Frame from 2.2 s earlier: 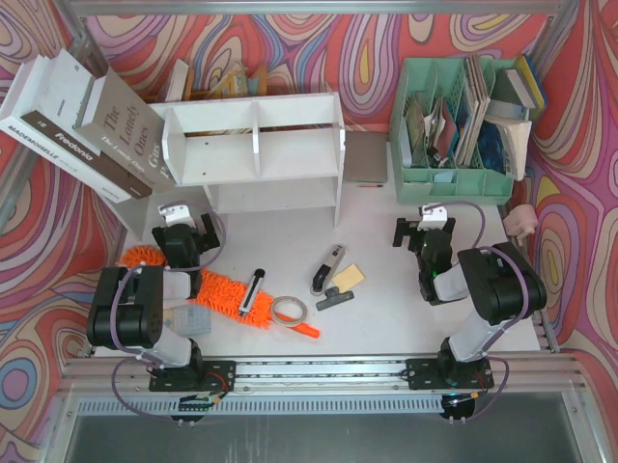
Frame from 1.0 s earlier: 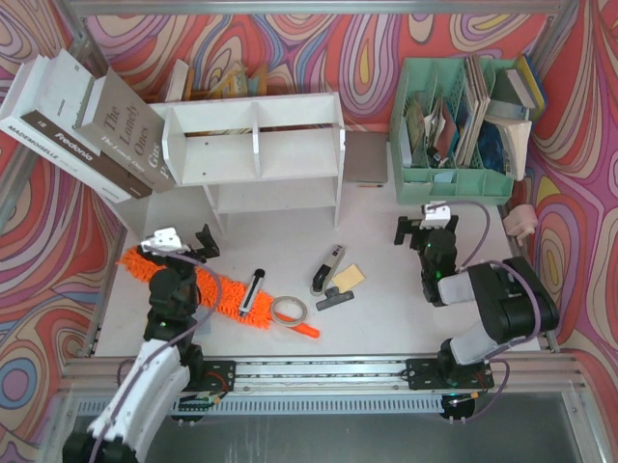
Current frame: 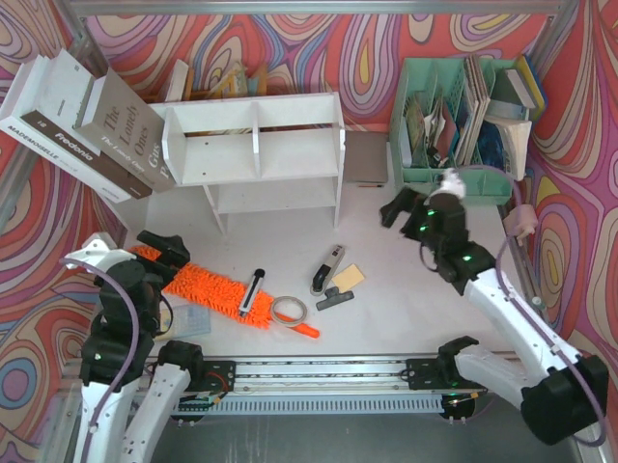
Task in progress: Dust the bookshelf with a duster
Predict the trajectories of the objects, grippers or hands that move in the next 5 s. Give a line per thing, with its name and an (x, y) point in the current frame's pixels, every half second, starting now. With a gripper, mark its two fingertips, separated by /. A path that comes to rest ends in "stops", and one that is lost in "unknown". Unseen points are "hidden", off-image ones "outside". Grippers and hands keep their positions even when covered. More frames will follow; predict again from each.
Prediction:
slim black and white utility knife: (252, 292) (252, 292) (252, 292) (252, 292) (252, 292) (252, 292) (255, 290) (269, 280) (289, 269) (297, 268) (297, 268)
robot's left gripper: (151, 261)/(178, 237) (155, 273)/(187, 253) (163, 276)/(195, 258) (167, 277)/(198, 259) stops
robot's right gripper: (383, 209)/(413, 219) (289, 264)/(323, 263) (252, 278)/(277, 277) (242, 286)/(264, 285) (245, 289)/(262, 288) (248, 289)/(260, 289) (252, 287)/(262, 287) (263, 275)/(272, 275) (290, 262)/(299, 263) (290, 261)/(306, 262) (279, 263)/(296, 262)

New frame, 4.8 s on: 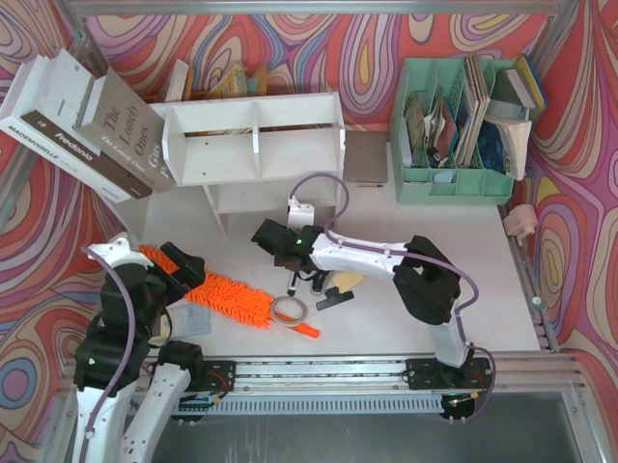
roll of tape: (288, 311) (288, 311) (287, 311) (287, 311) (287, 312) (286, 310) hidden hidden hidden hidden (264, 277)
robot's right gripper: (287, 258)/(304, 259) (276, 292)/(292, 288) (273, 309)/(287, 304) (266, 311)/(278, 306) (268, 318)/(276, 314) (270, 316)/(274, 314) (271, 307)/(275, 305) (257, 285)/(262, 283) (253, 267)/(257, 264) (247, 267)/(260, 260) (257, 285)/(276, 270)

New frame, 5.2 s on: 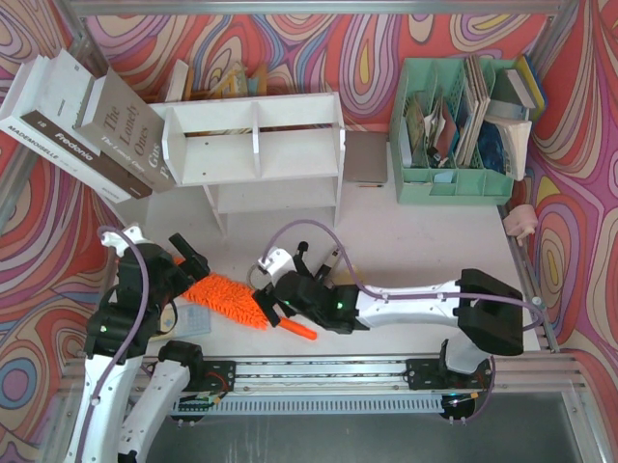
orange fluffy duster: (214, 292) (214, 292) (214, 292) (214, 293) (213, 291) (214, 284) (219, 280) (210, 286) (203, 289) (198, 285) (183, 285)
robot's left gripper: (173, 278)/(204, 258) (165, 280)/(195, 258) (165, 280)/(196, 258) (165, 280)/(196, 258) (165, 280)/(196, 259) (165, 279)/(194, 254) (182, 292)/(206, 264) (191, 293)/(212, 265) (198, 289)/(214, 265) (204, 277)/(207, 272) (189, 283)/(191, 277)
robot's right gripper: (264, 304)/(286, 283) (248, 319)/(270, 292) (245, 321)/(263, 298) (252, 319)/(262, 306) (253, 316)/(260, 305) (249, 305)/(257, 295) (246, 305)/(255, 295) (240, 312)/(249, 302) (237, 316)/(246, 306) (235, 318)/(244, 308) (227, 322)/(236, 311)

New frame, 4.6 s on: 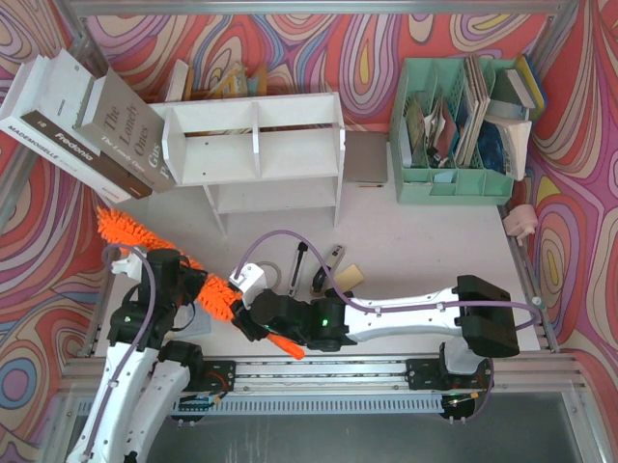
orange fluffy duster: (199, 284) (178, 286) (170, 285) (169, 286) stops
robot's left gripper: (204, 276)/(206, 271) (185, 283)/(187, 277) stops
robot's right gripper: (234, 319)/(242, 309) (226, 323)/(238, 307) (251, 331)/(268, 304) (250, 339)/(264, 316) (245, 335)/(255, 319) (245, 334)/(250, 325) (245, 335)/(251, 325) (239, 347)/(257, 317) (243, 339)/(261, 313) (248, 338)/(257, 323) (249, 335)/(255, 326)

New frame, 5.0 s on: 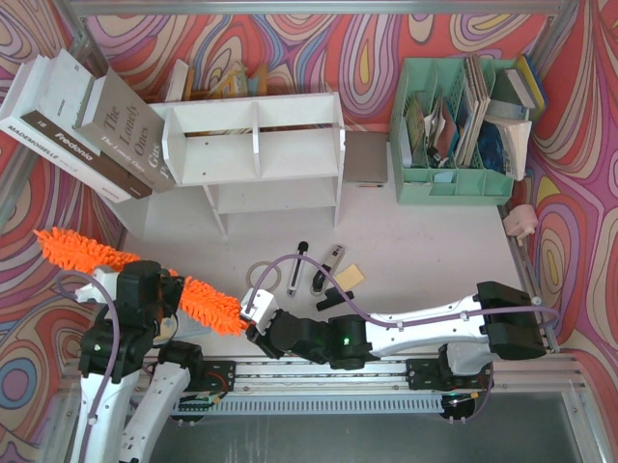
orange fluffy duster: (166, 288) (181, 281) (196, 281) (196, 244) (171, 197) (156, 189) (164, 202) (169, 200) (186, 211) (168, 184) (188, 204)
robot's left gripper: (181, 283)/(183, 277) (172, 292)/(178, 267) (116, 301)/(128, 263) (83, 325)/(101, 288) (96, 324)/(120, 291) (119, 309)/(144, 280) (144, 301)/(165, 274) (145, 295)/(170, 271) (146, 293)/(172, 269) (149, 288)/(178, 267) (151, 287)/(180, 267)
robot's right gripper: (249, 335)/(255, 326) (259, 333)/(265, 323) (275, 330)/(280, 321) (287, 304)/(293, 294) (277, 239)/(282, 229) (265, 224)/(269, 214) (276, 237)/(279, 228) (272, 221)/(276, 211) (293, 248)/(297, 239) (273, 218)/(279, 208) (293, 251)/(297, 241)

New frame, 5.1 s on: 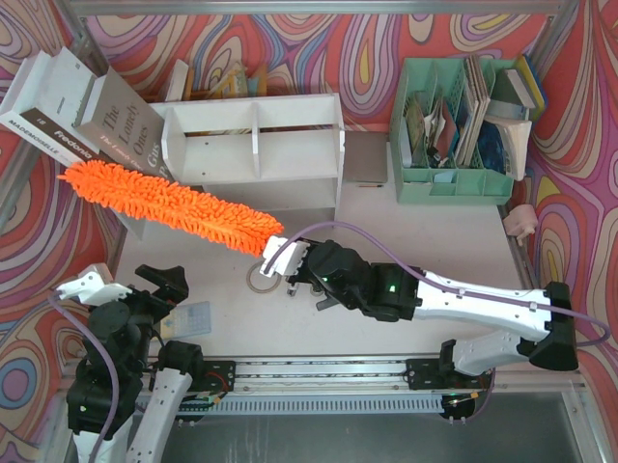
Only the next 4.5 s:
orange fluffy duster: (197, 215) (180, 204) (202, 229) (158, 198) (192, 237) (178, 221) (200, 236) (199, 209) (226, 225) (221, 217)
robot's right gripper: (296, 249)/(300, 239) (286, 247)/(291, 237) (294, 265)/(298, 255) (264, 246)/(269, 236) (281, 270)/(285, 260) (266, 258)/(271, 248) (293, 275)/(297, 266) (297, 256)/(302, 246) (317, 270)/(322, 261) (318, 267)/(323, 258)

